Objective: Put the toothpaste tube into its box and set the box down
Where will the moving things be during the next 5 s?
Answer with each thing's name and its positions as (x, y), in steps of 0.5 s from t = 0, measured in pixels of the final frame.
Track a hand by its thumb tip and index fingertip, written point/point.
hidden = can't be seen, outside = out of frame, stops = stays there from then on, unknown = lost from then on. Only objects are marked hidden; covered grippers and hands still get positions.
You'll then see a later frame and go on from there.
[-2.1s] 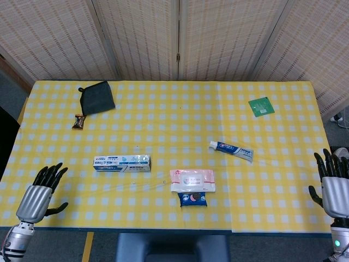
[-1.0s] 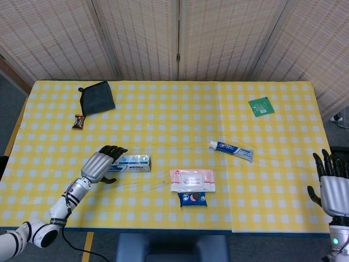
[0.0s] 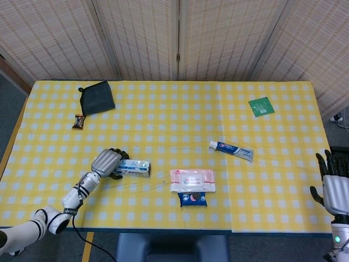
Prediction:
toothpaste box: (122, 167) (122, 170) (119, 173) (114, 176) (110, 179) (108, 182) (108, 182) (107, 182) (105, 182) (103, 180) (102, 180)
left robot hand: (122, 177)/(129, 158) (122, 178)/(127, 164) (120, 179)/(123, 166) (114, 184)/(117, 170) (110, 187)/(114, 173) (109, 189)/(112, 176) (108, 189)/(111, 176) (107, 189)/(110, 176) (107, 189)/(109, 175) (104, 187)/(107, 173) (103, 187)/(105, 174)
right robot hand: (311, 187)/(317, 153) (309, 182)/(314, 149) (301, 172)/(304, 143) (272, 158)/(272, 142) (245, 154)/(244, 140) (230, 152)/(227, 138) (225, 151)/(224, 141) (221, 152)/(220, 142) (220, 153)/(219, 142) (218, 151)/(217, 140) (217, 146)/(217, 135)

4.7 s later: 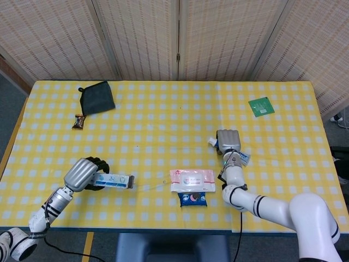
toothpaste box: (103, 180) (101, 180) (100, 181) (100, 180) (109, 177) (119, 165) (126, 157) (131, 154) (133, 152) (134, 153) (136, 155)
toothpaste tube: (229, 151) (225, 145) (222, 141) (212, 138) (197, 137) (191, 133) (188, 130) (186, 129) (182, 129) (178, 130) (177, 130)
left robot hand: (104, 187)/(106, 173) (103, 188)/(105, 174) (101, 188)/(103, 174) (102, 188)/(102, 174) (112, 186)/(110, 169) (122, 173)/(119, 158) (130, 165)/(125, 150) (135, 162)/(129, 147) (137, 160)/(131, 145) (139, 162)/(134, 146) (141, 164)/(135, 148)
right robot hand: (218, 150)/(217, 139) (216, 144)/(216, 132) (219, 143)/(219, 126) (213, 140)/(213, 123) (201, 135)/(199, 123) (197, 132)/(196, 119) (195, 130)/(195, 117) (194, 128)/(195, 115) (190, 129)/(191, 115) (183, 129)/(185, 116) (182, 128)/(184, 115)

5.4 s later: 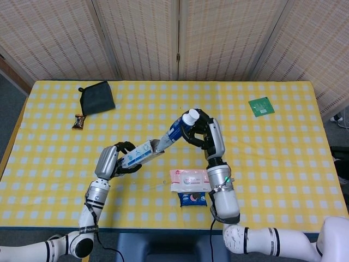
toothpaste box: (136, 156) (134, 157) (135, 157) (137, 158) (139, 155) (137, 155) (137, 154) (132, 154) (115, 154) (107, 159) (111, 165)
toothpaste tube: (176, 130) (175, 129) (174, 129) (174, 130) (170, 133) (164, 139) hidden (127, 153) (114, 154) (107, 159) hidden
left robot hand: (141, 165)/(135, 149) (141, 165)/(135, 149) (141, 166)/(135, 149) (144, 167)/(138, 149) (144, 165)/(139, 147) (143, 163)/(139, 146) (141, 162)/(137, 146) (136, 161)/(133, 145) (121, 161)/(119, 145) (108, 166)/(112, 147) (109, 175)/(117, 154)
right robot hand: (182, 128)/(183, 115) (180, 126)/(182, 113) (180, 125)/(181, 113) (179, 127)/(181, 115) (176, 131)/(176, 118) (170, 137)/(168, 126) (168, 139)/(168, 117) (179, 133)/(182, 103) (198, 128)/(201, 97) (209, 129)/(211, 100) (214, 131)/(214, 102)

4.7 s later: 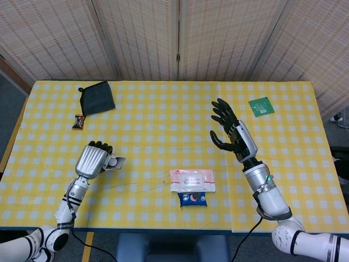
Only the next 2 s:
toothpaste box: (107, 162) (113, 168) (119, 165) (123, 163) (123, 163)
left robot hand: (105, 169)/(112, 148) (112, 179)/(121, 158) (117, 179)/(128, 157) (114, 178)/(124, 153) (105, 176)/(112, 150)
right robot hand: (212, 131)/(212, 102) (215, 132)/(215, 103) (216, 133)/(216, 103) (221, 140)/(223, 107) (227, 150)/(232, 113)

